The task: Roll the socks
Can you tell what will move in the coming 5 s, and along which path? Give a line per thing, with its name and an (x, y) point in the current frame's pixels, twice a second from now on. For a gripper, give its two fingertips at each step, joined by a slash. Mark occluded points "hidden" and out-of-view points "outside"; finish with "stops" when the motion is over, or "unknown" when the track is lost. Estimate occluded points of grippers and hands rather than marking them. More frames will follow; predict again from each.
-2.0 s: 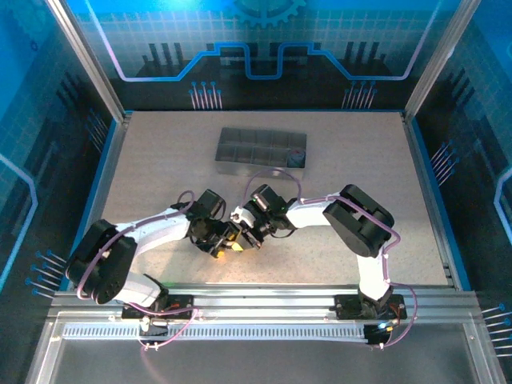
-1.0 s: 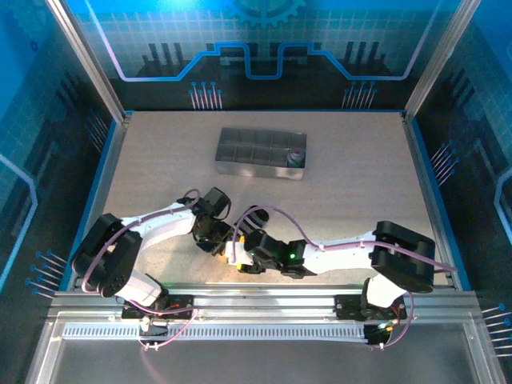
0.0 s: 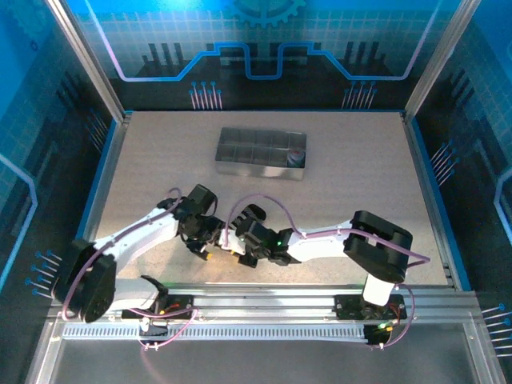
robot's left gripper: (211, 253)/(224, 234) (210, 251)/(220, 236) (219, 249)/(227, 239) (230, 242)/(230, 242) (231, 241)/(232, 240) (224, 243)/(231, 235) (206, 251)/(219, 229) (222, 244)/(233, 230) (234, 233)/(234, 233) (230, 242)/(231, 241) (229, 243)/(230, 242)
robot's right gripper: (237, 249)/(237, 248) (239, 248)/(239, 248) (239, 246)/(240, 246) (242, 247)/(246, 241) (239, 253)/(243, 234) (238, 241)/(238, 240) (240, 239)/(241, 238) (243, 238)/(243, 237) (244, 237)/(246, 235) (244, 253)/(250, 236) (236, 251)/(240, 237)

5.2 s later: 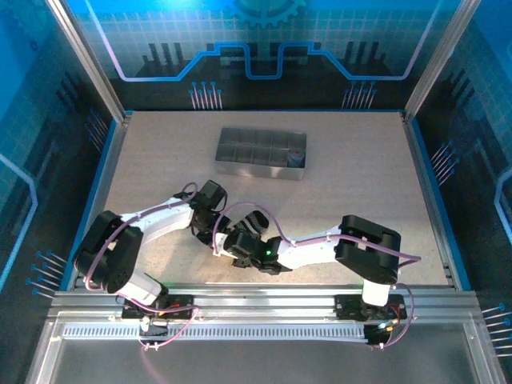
black and white striped sock: (246, 229) (243, 232) (244, 235) (244, 236) (239, 238) (236, 236) (235, 234) (234, 234) (234, 236) stops
robot's left gripper: (228, 243)/(229, 241) (214, 248)/(227, 228) (225, 246)/(236, 233) (236, 239)/(238, 236) (220, 248)/(221, 247) (221, 249)/(223, 247) (222, 249)/(224, 248) (210, 255)/(225, 236) (206, 249)/(220, 229) (216, 248)/(229, 233) (225, 241)/(229, 237)
robot's right gripper: (236, 244)/(237, 242) (242, 243)/(242, 242) (245, 241)/(245, 240) (246, 239)/(247, 238) (231, 246)/(232, 237) (235, 262)/(238, 244) (229, 255)/(233, 243) (230, 249)/(231, 248) (235, 247)/(235, 246) (237, 244)/(237, 244) (239, 242)/(239, 241)

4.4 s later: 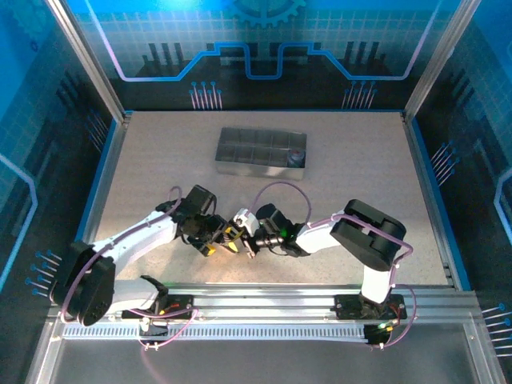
black and white striped sock: (234, 238) (236, 237) (238, 237) (238, 235) (236, 232) (233, 232) (230, 235) (235, 232) (238, 231) (236, 229) (233, 226)
robot's left gripper: (214, 248)/(227, 232) (223, 243)/(231, 235) (228, 242)/(230, 240) (227, 244)/(230, 241) (226, 243)/(229, 240) (211, 248)/(228, 227) (212, 243)/(225, 227) (222, 240)/(232, 229) (229, 235)/(231, 233) (228, 236)/(231, 233) (219, 239)/(230, 228)
robot's right gripper: (236, 245)/(237, 244) (238, 242)/(239, 242) (248, 255)/(256, 242) (237, 256)/(244, 236) (237, 246)/(238, 243) (239, 245)/(239, 244) (239, 242)/(240, 241) (240, 239)/(240, 238) (248, 253)/(255, 235) (236, 249)/(239, 232) (235, 236)/(235, 235)

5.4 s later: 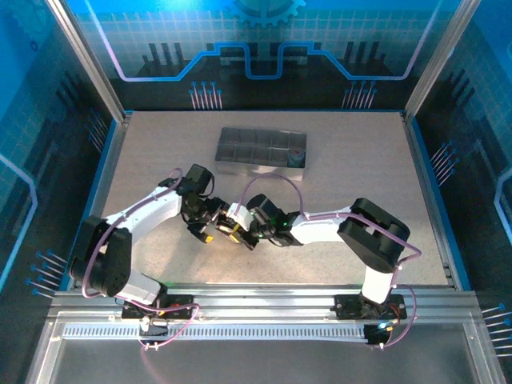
black and white striped sock: (228, 226) (234, 229) (238, 230) (237, 230) (233, 229) (228, 230) (225, 232) (226, 234) (237, 225) (246, 200) (248, 199)
robot's left gripper: (212, 236)/(227, 216) (218, 237)/(229, 221) (231, 230)/(235, 225) (232, 231)/(234, 228) (229, 232)/(232, 229) (216, 237)/(231, 219) (212, 243)/(230, 223) (220, 238)/(223, 235) (231, 222)/(234, 217) (241, 202)/(244, 197) (243, 202)/(245, 196)
robot's right gripper: (236, 234)/(236, 234) (239, 232)/(239, 232) (242, 230)/(244, 228) (245, 252)/(252, 234) (238, 235)/(240, 229) (231, 238)/(232, 236) (230, 240)/(231, 238) (230, 241)/(232, 238) (258, 212)/(273, 202) (253, 215)/(271, 218) (239, 196)/(251, 204)

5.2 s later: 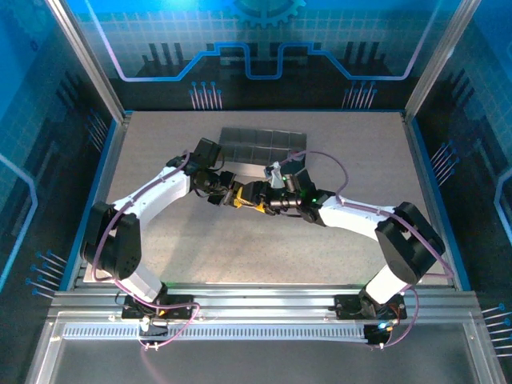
black and white striped sock: (249, 198) (251, 194) (274, 154) (279, 154) (278, 159) (274, 154) (265, 152) (266, 155) (274, 158) (281, 155) (287, 152)
robot's left gripper: (243, 201)/(246, 195) (244, 200)/(248, 190) (212, 179)/(227, 153) (195, 188)/(215, 166) (181, 186)/(200, 170) (181, 186)/(201, 170) (182, 186)/(201, 171) (182, 188)/(202, 173) (182, 189)/(202, 172) (183, 188)/(202, 172) (184, 184)/(203, 169)
robot's right gripper: (239, 195)/(250, 203) (245, 194)/(251, 198) (281, 150)/(290, 153) (277, 151)/(285, 154) (277, 159)/(284, 163) (274, 153)/(280, 157) (261, 143)/(268, 147) (272, 155)/(278, 158) (276, 157)/(283, 160) (281, 155)/(288, 157) (286, 152)/(294, 154)

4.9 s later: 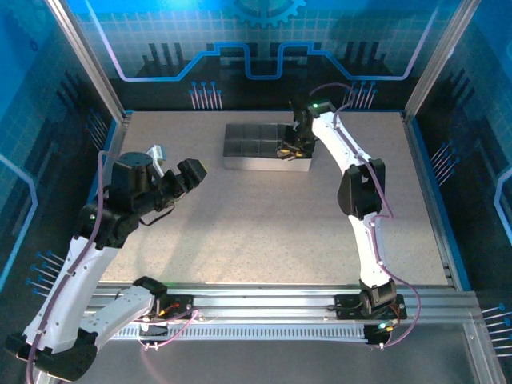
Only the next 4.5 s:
robot's left gripper: (184, 184)/(203, 169) (185, 184)/(204, 169) (184, 184)/(203, 170) (184, 185)/(203, 169) (182, 185)/(200, 170) (177, 184)/(198, 167) (139, 206)/(167, 185) (146, 204)/(175, 196) (148, 194)/(175, 186) (159, 178)/(185, 175)
robot's right gripper: (286, 151)/(294, 154) (284, 153)/(291, 154) (280, 153)/(293, 153) (282, 141)/(292, 140) (281, 153)/(285, 153) (283, 130)/(304, 129) (329, 177)/(362, 176) (331, 194)/(359, 187) (329, 179)/(356, 174) (333, 181)/(360, 178)

